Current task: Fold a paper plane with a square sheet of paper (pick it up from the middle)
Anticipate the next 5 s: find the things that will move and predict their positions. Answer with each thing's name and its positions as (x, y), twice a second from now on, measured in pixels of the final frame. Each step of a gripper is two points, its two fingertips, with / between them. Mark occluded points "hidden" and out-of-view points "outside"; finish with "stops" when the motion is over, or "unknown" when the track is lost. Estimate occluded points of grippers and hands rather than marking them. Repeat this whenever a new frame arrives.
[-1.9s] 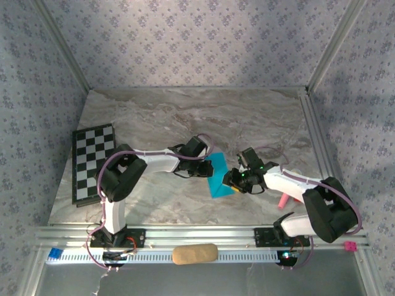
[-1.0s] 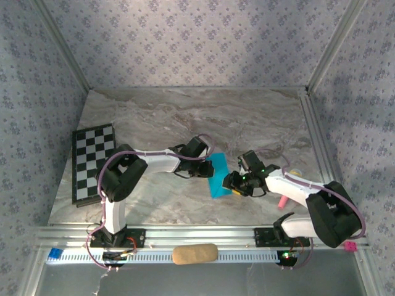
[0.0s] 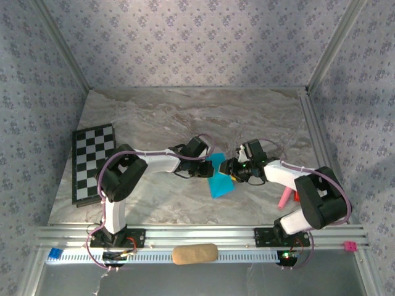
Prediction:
blue folded paper: (219, 175) (219, 175) (219, 174) (226, 165) (244, 150) (224, 158) (211, 166) stops
robot's left gripper: (211, 175)/(212, 175) (211, 175)/(213, 175) (210, 173)/(214, 173) (198, 162)/(205, 162) (176, 160)/(185, 158) (155, 161)/(164, 157) (149, 165)/(160, 161) (167, 162)/(178, 160) (190, 164)/(199, 162) (192, 164)/(201, 162) (193, 167)/(202, 164)
robot's right gripper: (219, 171)/(226, 175) (222, 171)/(227, 174) (225, 172)/(226, 172) (231, 161)/(231, 161) (246, 147)/(246, 147) (225, 153)/(225, 153) (197, 169)/(202, 166) (208, 160)/(215, 161) (217, 159)/(221, 160) (216, 161)/(218, 162) (213, 168)/(215, 169)

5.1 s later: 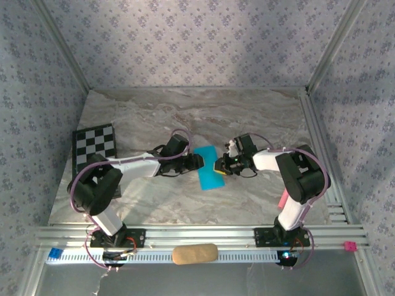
robot's left gripper: (194, 167)/(202, 164) (195, 170)/(202, 167) (196, 170)/(201, 168) (198, 168)/(202, 166) (199, 167)/(200, 167) (197, 168)/(197, 167) stops
robot's right gripper: (214, 169)/(215, 170) (214, 169)/(215, 170) (214, 169)/(215, 170) (214, 169)/(215, 170) (214, 168)/(215, 169) (220, 159)/(227, 162) (226, 163)/(234, 163) (218, 169)/(227, 163) (206, 188)/(213, 177) (197, 195)/(203, 183) (198, 190)/(204, 182)

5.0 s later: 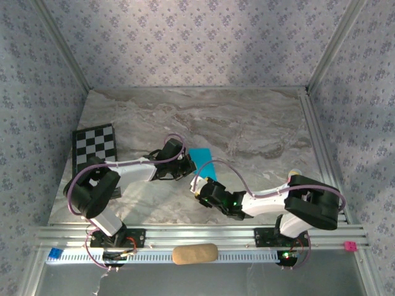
robot's left gripper: (195, 169)/(195, 169) (195, 169)/(195, 169) (195, 169)/(195, 169) (183, 166)/(191, 161) (191, 151)/(194, 149) (196, 159)/(196, 159) (199, 160)/(200, 160) stops
robot's right gripper: (199, 190)/(204, 182) (198, 186)/(201, 182) (200, 183)/(200, 183) (199, 181)/(199, 181) (194, 182)/(195, 182) (196, 184)/(197, 184) (198, 179)/(198, 179) (201, 175)/(201, 175) stops

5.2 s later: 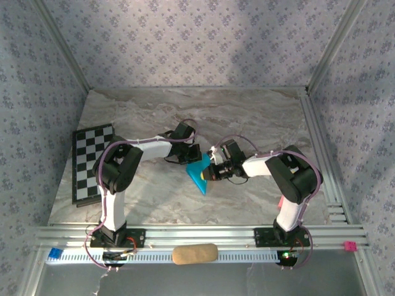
robot's left gripper: (200, 160)/(200, 160) (198, 160)/(202, 159) (188, 158)/(190, 157) (195, 170)/(196, 169) (197, 171)/(197, 171) (198, 174)/(199, 174) stops
robot's right gripper: (202, 177)/(202, 177) (202, 177)/(202, 177) (202, 177)/(202, 177) (203, 177)/(203, 177) (204, 176)/(204, 176) (204, 176)/(204, 176) (204, 176)/(204, 176) (207, 168)/(211, 168) (201, 184)/(201, 184) (198, 186)/(198, 186) (201, 189)/(201, 189)

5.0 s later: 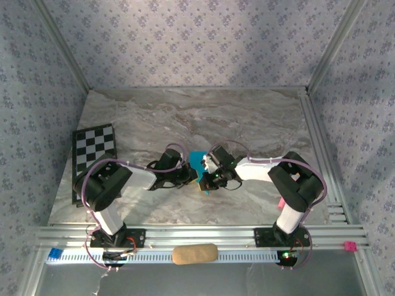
robot's left gripper: (198, 177)/(198, 177) (198, 177)/(198, 177) (199, 177)/(199, 177) (200, 178)/(201, 178) (200, 177)/(200, 177) (203, 176)/(204, 176) (198, 174)/(198, 174) (190, 171)/(191, 171) (190, 167)/(190, 167) (202, 176)/(202, 176) (202, 176)/(202, 176)
robot's right gripper: (201, 189)/(201, 189) (205, 193)/(205, 193) (212, 187)/(212, 187) (205, 184)/(205, 184) (208, 185)/(208, 185) (209, 185)/(209, 185) (209, 185)/(210, 185) (210, 184)/(210, 184) (212, 184)/(212, 184) (213, 184)/(213, 184) (205, 180)/(206, 180)

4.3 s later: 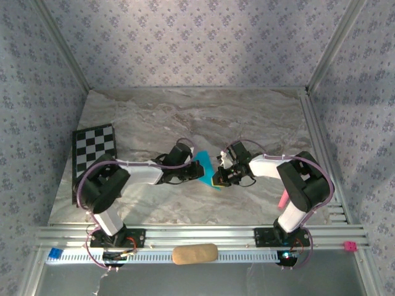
robot's left gripper: (203, 173)/(204, 173) (202, 176)/(202, 176) (202, 176)/(202, 176) (201, 176)/(202, 175) (201, 174)/(202, 174) (201, 173)/(202, 173) (208, 172)/(209, 172) (206, 176)/(206, 176) (198, 173)/(198, 173) (189, 171)/(190, 170) (182, 168)/(185, 167)

